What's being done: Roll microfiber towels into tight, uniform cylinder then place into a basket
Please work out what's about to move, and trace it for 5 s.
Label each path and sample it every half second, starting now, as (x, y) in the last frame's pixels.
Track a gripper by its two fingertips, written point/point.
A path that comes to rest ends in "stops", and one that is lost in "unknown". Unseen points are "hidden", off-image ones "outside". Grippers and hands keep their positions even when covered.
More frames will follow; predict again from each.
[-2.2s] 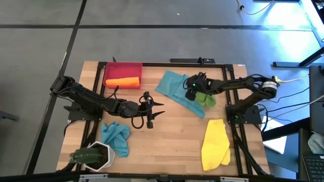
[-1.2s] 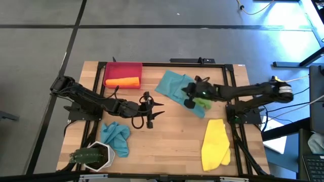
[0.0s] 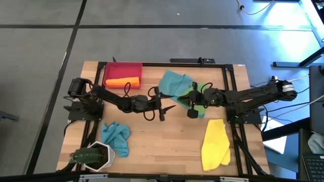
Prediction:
green microfiber towel: (194, 98) (192, 99) (192, 99) (191, 98) (190, 98) (190, 98) (189, 98) (188, 98) stops
robot's left gripper: (174, 97)/(176, 105) (174, 93)/(177, 100) (174, 93)/(177, 99) (173, 91)/(177, 97) (171, 88)/(176, 94) (169, 87)/(173, 93) (172, 94)/(172, 94) (171, 94)/(171, 94) (168, 94)/(168, 94) (168, 92)/(168, 92) (168, 91)/(168, 91)
robot's right gripper: (177, 99)/(177, 99) (175, 99)/(175, 99) (175, 95)/(175, 95) (174, 95)/(174, 95) (173, 94)/(173, 94) (173, 95)/(173, 95) (173, 96)/(173, 95) (176, 99)/(176, 96) (183, 96)/(184, 92) (188, 105)/(189, 102) (194, 107)/(195, 103)

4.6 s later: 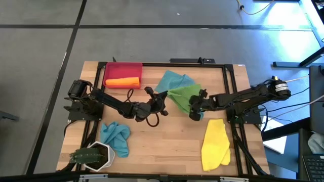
green microfiber towel: (186, 97) (186, 97) (186, 98) (180, 99) (170, 109) (166, 120) (169, 118) (171, 114) (172, 109) (172, 110) (170, 115)
robot's left gripper: (168, 92)/(168, 92) (168, 91)/(168, 91) (168, 91)/(168, 91) (164, 89)/(164, 89) (153, 102)/(153, 102) (143, 103)/(143, 103) (151, 96)/(151, 96) (157, 90)/(157, 90) (156, 81)/(156, 81) (155, 91)/(155, 91) (148, 104)/(148, 104)
robot's right gripper: (189, 106)/(191, 102) (193, 107)/(194, 104) (192, 105)/(192, 105) (192, 102)/(192, 102) (196, 110)/(196, 110) (200, 114)/(200, 114) (196, 100)/(196, 100) (194, 94)/(194, 94) (200, 84)/(200, 84) (191, 99)/(191, 99) (189, 121)/(189, 121)

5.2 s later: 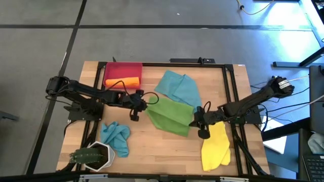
green microfiber towel: (170, 115) (170, 117) (169, 117) (169, 117) (168, 117) (168, 117) (168, 117) (168, 120) (168, 124) (168, 126) (168, 126)
robot's left gripper: (148, 107)/(148, 107) (147, 116)/(147, 116) (148, 113)/(147, 117) (153, 120)/(152, 124) (157, 111)/(156, 115) (157, 98)/(157, 102) (154, 92)/(155, 96) (147, 104)/(147, 108) (144, 118)/(143, 122) (153, 133)/(152, 136) (158, 121)/(157, 124)
robot's right gripper: (189, 127)/(189, 127) (190, 134)/(190, 133) (188, 135)/(187, 131) (183, 131)/(182, 126) (177, 135)/(176, 131) (179, 136)/(179, 133) (186, 139)/(185, 138) (188, 133)/(188, 133) (193, 128)/(193, 128) (188, 112)/(188, 112) (192, 112)/(192, 112)

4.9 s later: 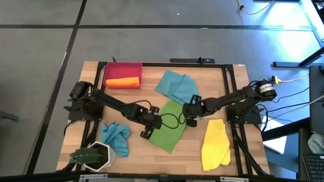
robot's left gripper: (157, 123)/(156, 127) (166, 114)/(165, 117) (156, 114)/(155, 117) (158, 128)/(157, 131) (163, 141)/(161, 144) (161, 150)/(158, 153) (162, 146)/(160, 149) (162, 145)/(159, 148) (163, 148)/(161, 150) (163, 146)/(161, 147) (163, 145)/(162, 145)
robot's right gripper: (188, 111)/(188, 111) (186, 122)/(186, 122) (189, 116)/(189, 115) (182, 107)/(182, 107) (181, 109)/(181, 109) (176, 122)/(176, 122) (169, 138)/(169, 138) (164, 144)/(164, 143) (165, 144)/(165, 143) (165, 143)/(165, 143) (167, 137)/(167, 137)

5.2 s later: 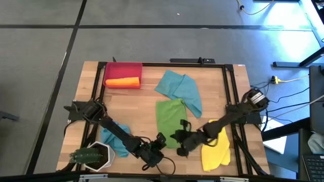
green microfiber towel: (172, 123) (172, 119) (172, 118) (172, 117) (172, 116) (172, 115) (171, 118) (169, 123) (168, 128) (168, 131) (168, 129)
robot's left gripper: (165, 145)/(165, 145) (171, 135)/(171, 135) (173, 127)/(173, 127) (173, 125)/(173, 125) (172, 124)/(172, 124) (171, 122)/(171, 122) (168, 120)/(168, 120) (165, 123)/(165, 123) (156, 138)/(156, 138) (148, 142)/(148, 142) (152, 132)/(152, 132)
robot's right gripper: (170, 137)/(170, 136) (172, 145)/(173, 139) (171, 137)/(174, 128) (172, 137)/(176, 127) (175, 130)/(179, 122) (186, 134)/(189, 128) (190, 135)/(192, 132) (187, 138)/(187, 137) (182, 150)/(182, 150) (182, 153)/(182, 153) (183, 145)/(183, 145)

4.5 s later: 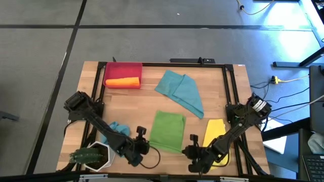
green microfiber towel: (168, 131) (168, 129) (169, 126) (169, 124) stops
robot's left gripper: (148, 142)/(148, 142) (152, 132)/(152, 132) (156, 116)/(156, 116) (158, 112)/(158, 112) (158, 103)/(158, 106) (162, 115)/(163, 118) (162, 112)/(163, 116) (161, 120)/(161, 124) (166, 128)/(165, 132) (151, 134)/(150, 139) (153, 127)/(153, 132)
robot's right gripper: (182, 153)/(182, 153) (183, 145)/(183, 145) (186, 127)/(186, 127) (185, 122)/(185, 122) (185, 121)/(187, 117) (181, 120)/(183, 117) (181, 116)/(182, 114) (180, 124)/(181, 121) (182, 129)/(182, 126) (207, 125)/(207, 121) (219, 106)/(219, 102)

